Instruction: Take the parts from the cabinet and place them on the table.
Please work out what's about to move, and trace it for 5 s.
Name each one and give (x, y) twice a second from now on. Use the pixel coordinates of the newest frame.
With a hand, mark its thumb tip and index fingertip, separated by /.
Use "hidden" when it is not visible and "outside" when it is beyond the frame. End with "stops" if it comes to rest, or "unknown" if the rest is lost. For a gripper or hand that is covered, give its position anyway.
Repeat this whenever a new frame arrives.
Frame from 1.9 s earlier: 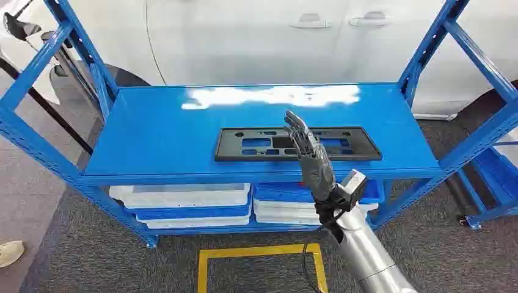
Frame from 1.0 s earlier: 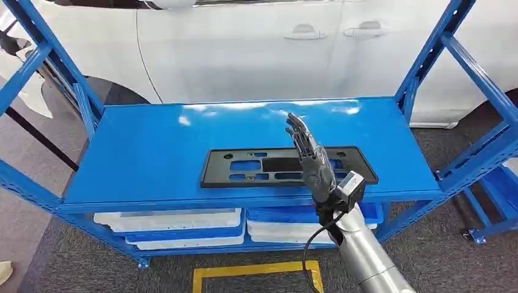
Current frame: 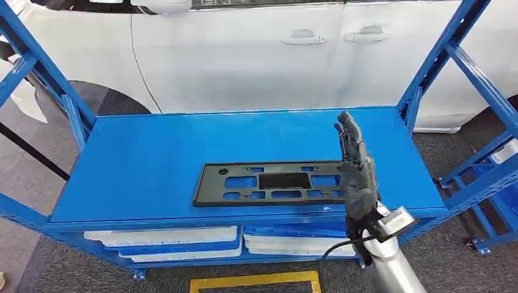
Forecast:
black plastic license plate holder: (286, 184) (285, 185) (290, 187) (291, 188) (293, 188) (296, 188) (298, 188) (300, 186) (305, 176) (310, 171) (322, 169)
right robot hand: (337, 168)/(343, 113) (328, 216)/(324, 143) (319, 262)/(308, 183) (298, 281)/(286, 211) (263, 258)/(251, 200) (247, 238)/(230, 189) (247, 230)/(221, 187) (250, 221)/(219, 184) (264, 207)/(243, 172) (277, 193)/(265, 172) (288, 187)/(277, 170)

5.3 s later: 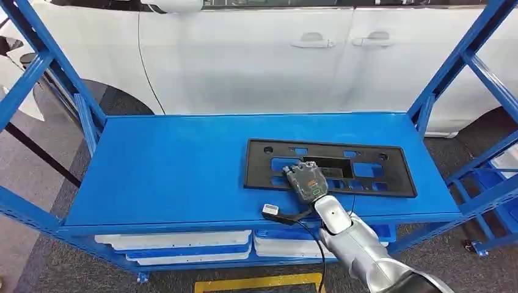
black plastic license plate holder: (329, 168) (321, 163) (327, 124) (325, 153) (299, 162) (297, 185) (296, 200) (300, 182) (304, 167) (303, 179) (305, 177)
right robot hand: (295, 183)/(284, 169) (292, 178)/(281, 168) (316, 154)/(314, 148) (328, 195)/(321, 203) (311, 195)/(309, 205) (313, 212)/(313, 225) (317, 223)/(318, 238) (326, 207)/(328, 219) (330, 193)/(333, 204) (322, 203)/(325, 214) (322, 203)/(324, 214)

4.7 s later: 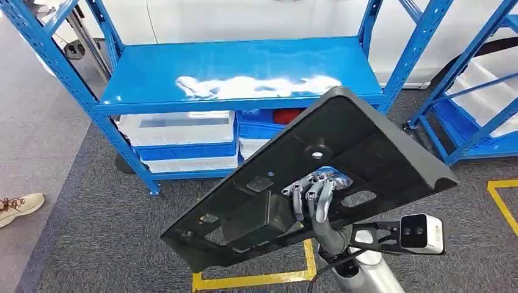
black plastic license plate holder: (303, 186) (306, 182) (312, 219) (318, 219) (325, 206) (330, 184) (336, 161) (340, 190) (348, 231) (351, 246) (351, 247)
right robot hand: (318, 210)/(321, 221) (323, 209)/(325, 219) (326, 249)/(326, 261) (330, 251)/(330, 262) (336, 240)/(337, 249) (345, 218)/(348, 228) (355, 197)/(359, 207) (361, 227)/(366, 237) (371, 266)/(376, 276) (380, 283)/(386, 292) (381, 286)/(387, 292)

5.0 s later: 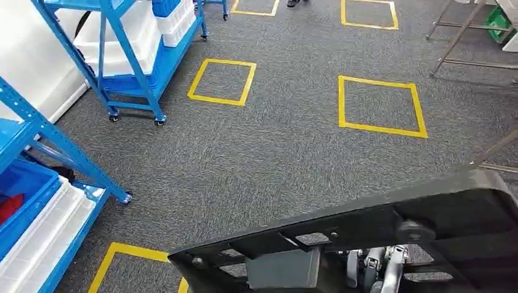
black plastic license plate holder: (351, 247) (345, 238) (347, 242) (344, 241) (342, 239) (344, 223) (346, 197) (335, 190) (324, 186) (318, 172) (315, 169)
right robot hand: (381, 286)/(387, 292) (373, 280)/(379, 292) (375, 284)/(380, 292) (371, 284)/(377, 292) (368, 282)/(374, 292) (369, 262)/(375, 274) (367, 231)/(373, 241) (354, 222)/(359, 232) (341, 216)/(345, 226) (337, 207)/(341, 217) (334, 205)/(339, 214)

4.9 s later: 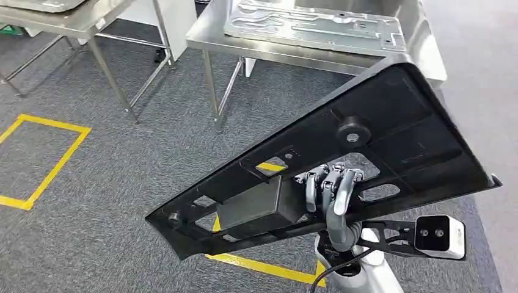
right robot hand: (334, 205)/(339, 214) (332, 204)/(337, 213) (330, 204)/(334, 213) (328, 203)/(332, 213) (327, 205)/(331, 214) (327, 206)/(330, 216) stops

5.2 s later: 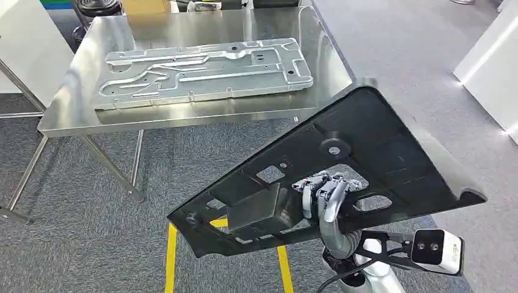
black plastic license plate holder: (317, 177) (318, 182) (323, 191) (329, 181) (330, 177) (332, 176) (331, 176) (333, 170) (336, 166) (342, 161) (368, 136)
right robot hand: (327, 211)/(329, 221) (329, 218)/(330, 227) (334, 225)/(336, 234) (338, 216)/(340, 225) (339, 213)/(342, 223) (340, 213)/(343, 223) (339, 214)/(343, 223) (342, 210)/(346, 219) (344, 206)/(349, 215) (349, 203)/(355, 211) (378, 182)/(386, 189)

